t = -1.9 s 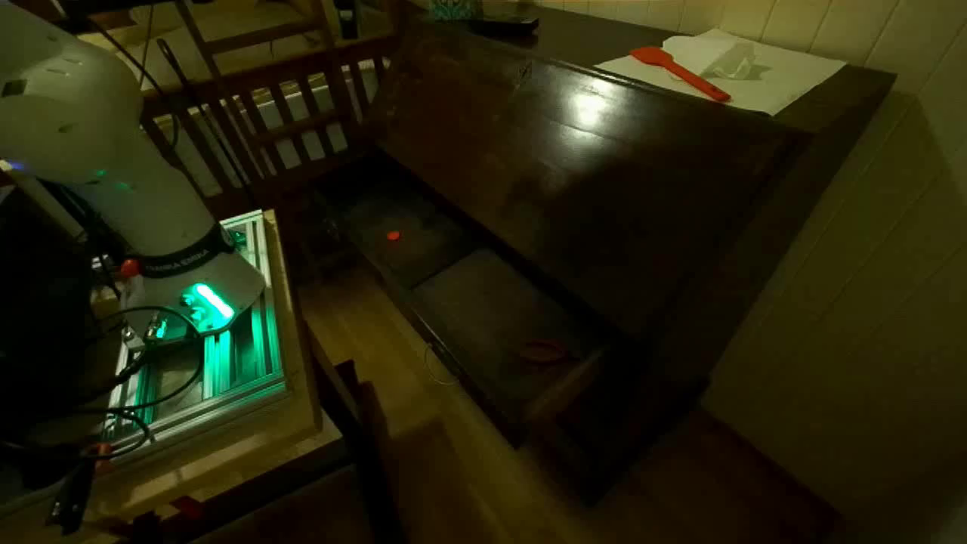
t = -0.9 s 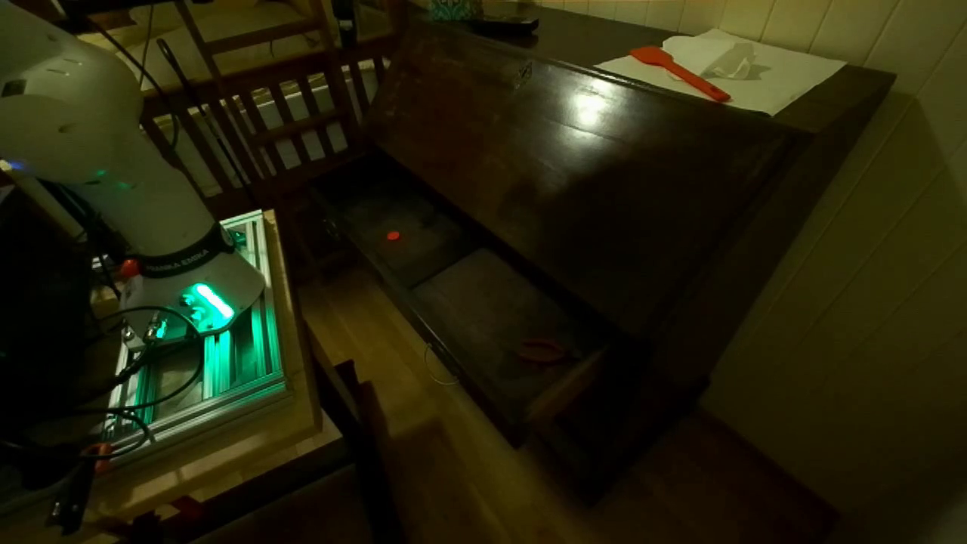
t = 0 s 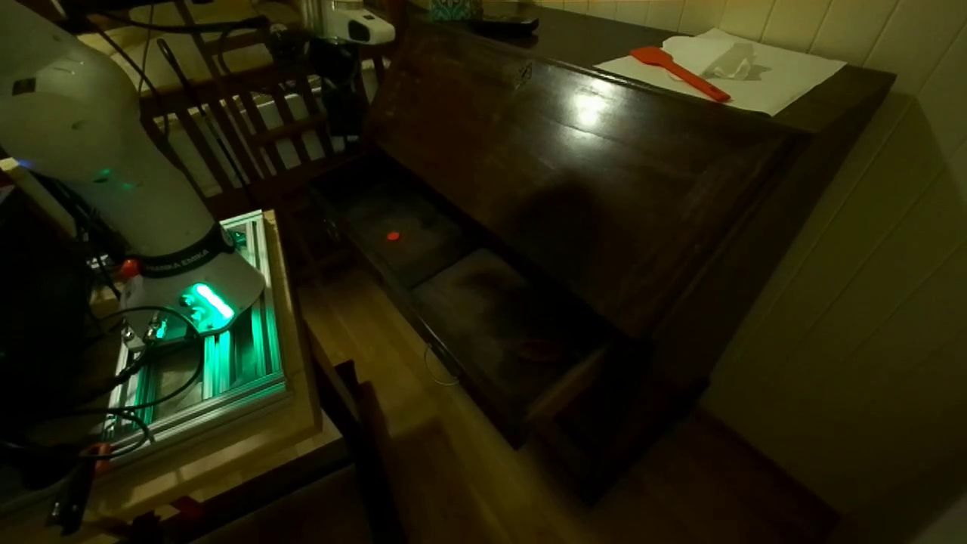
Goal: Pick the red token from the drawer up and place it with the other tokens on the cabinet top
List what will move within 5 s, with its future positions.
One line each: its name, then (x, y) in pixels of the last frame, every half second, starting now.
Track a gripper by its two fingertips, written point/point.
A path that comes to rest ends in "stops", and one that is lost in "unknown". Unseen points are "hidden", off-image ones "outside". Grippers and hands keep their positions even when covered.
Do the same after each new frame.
gripper: (353, 153)/(340, 136) (380, 179)/(363, 163) (380, 223)/(364, 205) (381, 221)/(365, 203) (375, 232)/(360, 212) (389, 236)/(370, 215) (397, 242)/(376, 225) (397, 241)/(375, 227) (400, 238)/(379, 226) (401, 236)/(388, 229) (401, 236)/(392, 231)

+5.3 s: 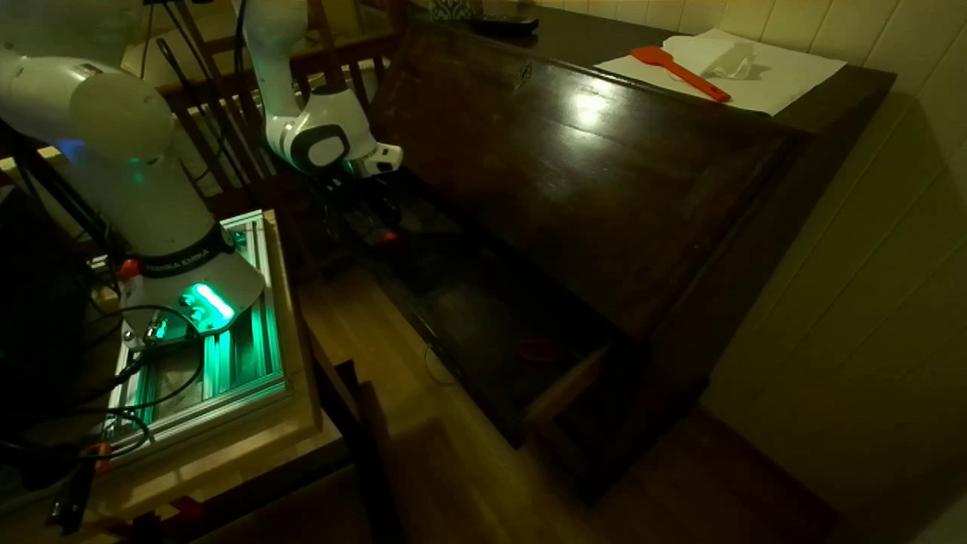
gripper: (397, 230)/(389, 225) (393, 211)/(387, 205) (394, 214)/(384, 202) (387, 222)/(374, 206) (389, 230)/(377, 215) (394, 237)/(382, 223) (394, 242)/(384, 230) (397, 242)/(386, 231) (394, 236)/(387, 230) (377, 202)/(370, 195) (373, 125)/(366, 118)

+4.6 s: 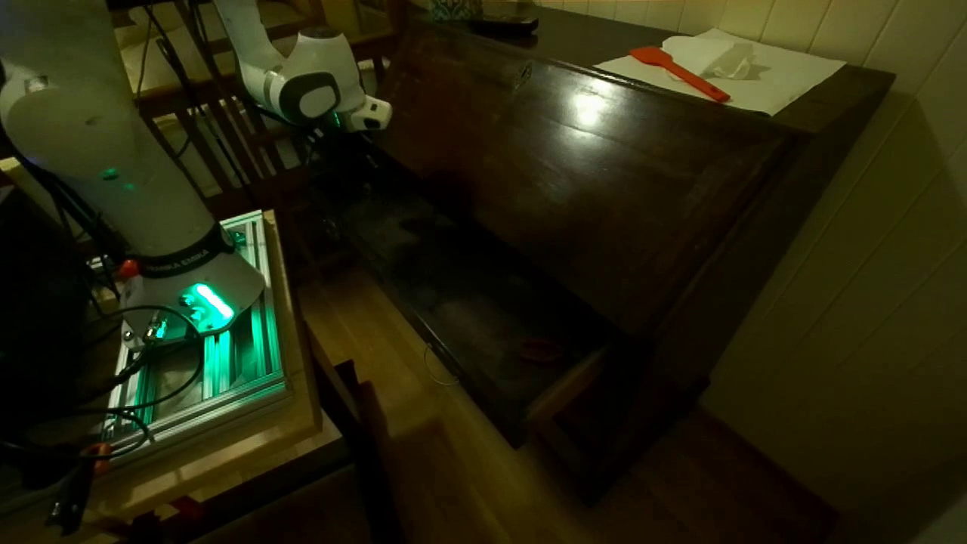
gripper: (376, 188)/(369, 181) (374, 106)/(367, 98) (378, 76)/(371, 67) (420, 35)/(413, 26) outside outside outside outside outside outside outside

